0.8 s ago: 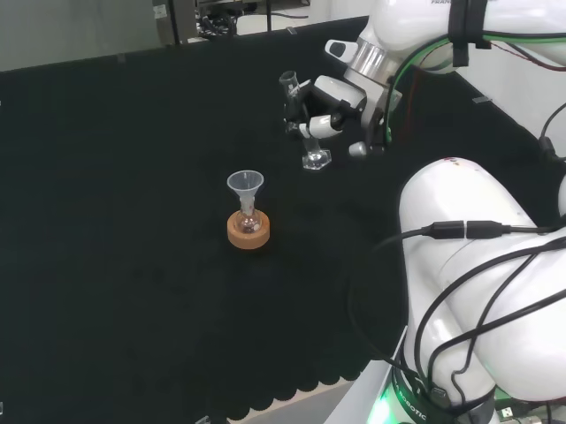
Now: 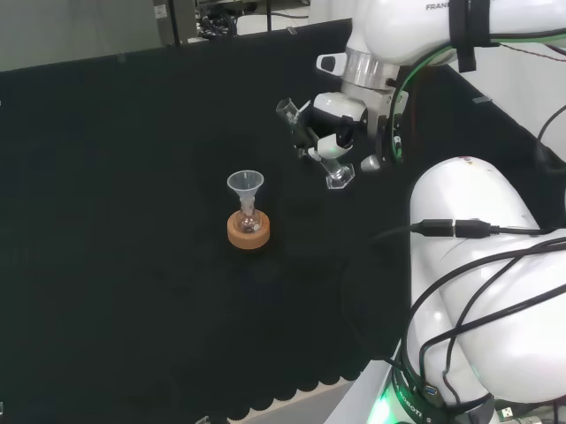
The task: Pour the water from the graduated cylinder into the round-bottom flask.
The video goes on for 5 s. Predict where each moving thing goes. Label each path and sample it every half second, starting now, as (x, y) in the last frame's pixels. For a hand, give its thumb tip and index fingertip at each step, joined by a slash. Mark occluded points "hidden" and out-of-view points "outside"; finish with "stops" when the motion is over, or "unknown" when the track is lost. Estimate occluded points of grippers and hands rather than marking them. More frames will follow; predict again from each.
clear graduated cylinder: (313, 143) (310, 154) (305, 163) (299, 167) (293, 172) (296, 171) (304, 167) (308, 165) stops
white and black robot hand: (295, 119)/(296, 141) (290, 133)/(291, 154) (283, 144)/(286, 164) (276, 151)/(279, 170) (268, 159)/(272, 177) (270, 160)/(274, 177) (278, 156)/(282, 172) stops

